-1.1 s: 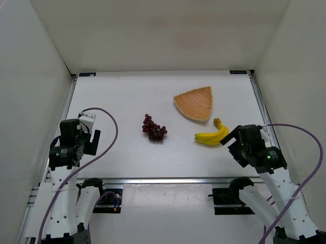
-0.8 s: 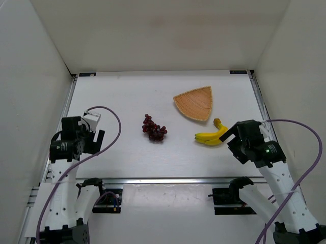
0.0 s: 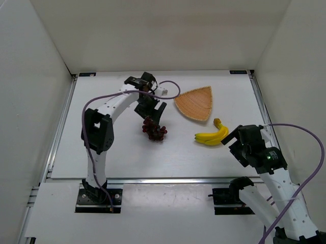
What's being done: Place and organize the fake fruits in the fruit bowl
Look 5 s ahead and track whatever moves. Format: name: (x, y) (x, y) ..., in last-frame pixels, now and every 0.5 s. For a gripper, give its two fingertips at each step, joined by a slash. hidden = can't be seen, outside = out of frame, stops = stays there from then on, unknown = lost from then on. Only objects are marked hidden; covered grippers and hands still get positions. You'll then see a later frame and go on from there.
dark red grape bunch: (154, 130) (153, 130) (154, 128) (185, 92) (192, 99) (194, 103) stops
yellow banana bunch: (213, 135) (213, 135) (213, 135) (213, 135) (213, 135) (213, 135) (216, 137) (215, 97) (208, 92) (206, 96) (206, 96)
robot's left gripper: (145, 118)/(157, 125) (148, 128)/(154, 131) (151, 127)/(152, 128) (180, 89)/(180, 90) (190, 97)/(191, 98) (176, 84)/(188, 96) (114, 80)/(131, 90) (76, 99)/(96, 104) (76, 109)/(95, 114) (76, 112)/(95, 116) (64, 112)/(85, 114)
robot's right gripper: (223, 141)/(236, 155) (226, 141)/(239, 156) (226, 139)/(240, 154) (226, 139)/(241, 153) (222, 128)/(237, 141) (214, 130)/(227, 142) (217, 139)/(223, 144) (222, 97)/(231, 100) (208, 94)/(216, 95) (203, 95)/(219, 96) (248, 90)/(266, 103)

